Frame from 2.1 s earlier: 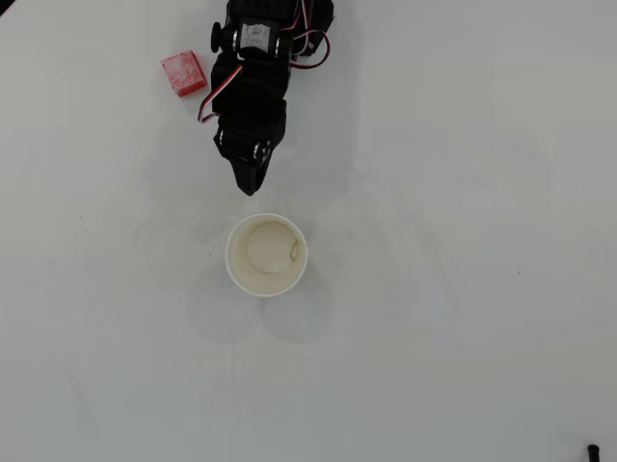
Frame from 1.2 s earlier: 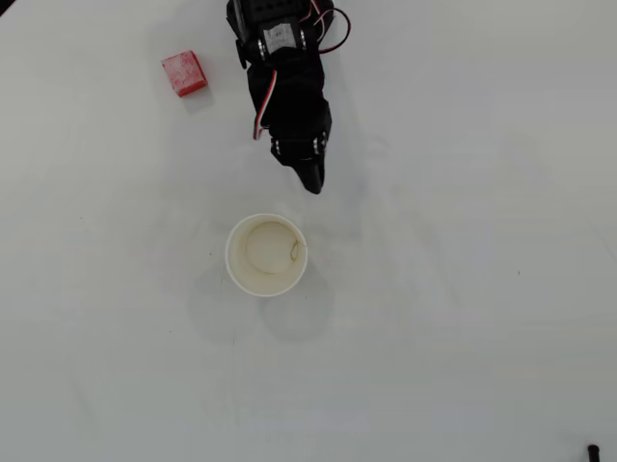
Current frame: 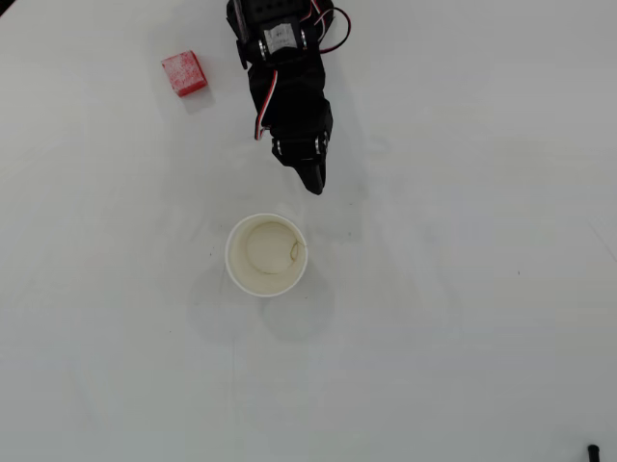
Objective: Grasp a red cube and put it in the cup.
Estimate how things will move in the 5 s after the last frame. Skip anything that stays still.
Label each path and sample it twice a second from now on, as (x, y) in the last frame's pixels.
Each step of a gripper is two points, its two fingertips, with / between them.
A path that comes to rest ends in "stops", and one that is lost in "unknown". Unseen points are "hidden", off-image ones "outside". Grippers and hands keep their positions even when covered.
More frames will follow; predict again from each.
black robot gripper: (315, 192)/(319, 193) (292, 192)/(295, 194) (227, 190)/(232, 194) (148, 144)/(156, 150) (135, 123)/(142, 130) (137, 99)/(145, 112) (147, 81)/(165, 112) (140, 75)/(178, 136) (129, 68)/(167, 136) (146, 59)/(180, 126) (164, 49)/(192, 116)

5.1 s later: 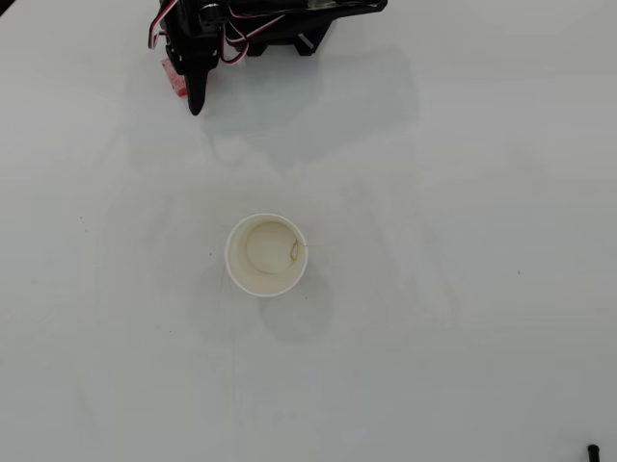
red cube: (184, 73) (173, 62) (141, 102) (178, 164) (233, 227) (253, 232) (255, 228) (257, 229) (258, 236) (257, 246) (254, 253)
black robot gripper: (168, 47)/(195, 114) (165, 43)/(181, 87) (131, 89)/(153, 124) (164, 155)/(196, 182) (214, 224)/(257, 242) (231, 231)/(277, 245) (235, 226)/(278, 241) (238, 226)/(282, 244) (237, 233)/(283, 252) (235, 241)/(282, 261) (234, 248)/(279, 268)

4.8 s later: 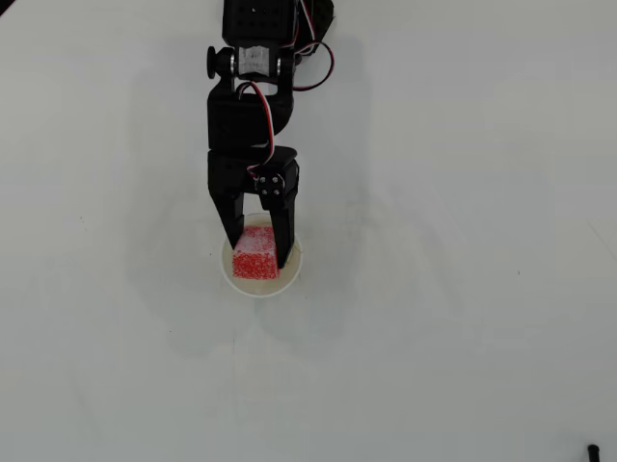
red cube: (255, 252) (253, 253) (235, 251) (237, 252) (260, 253) (264, 249) stops
black robot gripper: (234, 248)/(281, 268) (232, 248)/(278, 268) (216, 245)/(259, 268) (216, 248)/(263, 269) (220, 256)/(284, 269) (215, 254)/(289, 269) (194, 227)/(236, 253) (191, 191)/(198, 213) (218, 170)/(221, 179) (248, 159)/(249, 162) (267, 157)/(269, 160)

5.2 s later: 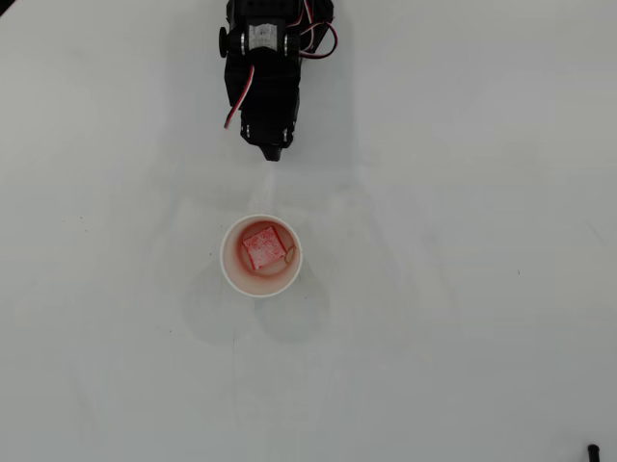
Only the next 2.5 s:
black robot gripper: (271, 158)/(274, 161) (279, 165)/(281, 168) (287, 172)/(289, 175) (293, 177)/(295, 181) (302, 178)/(304, 182) (309, 177)/(311, 181)

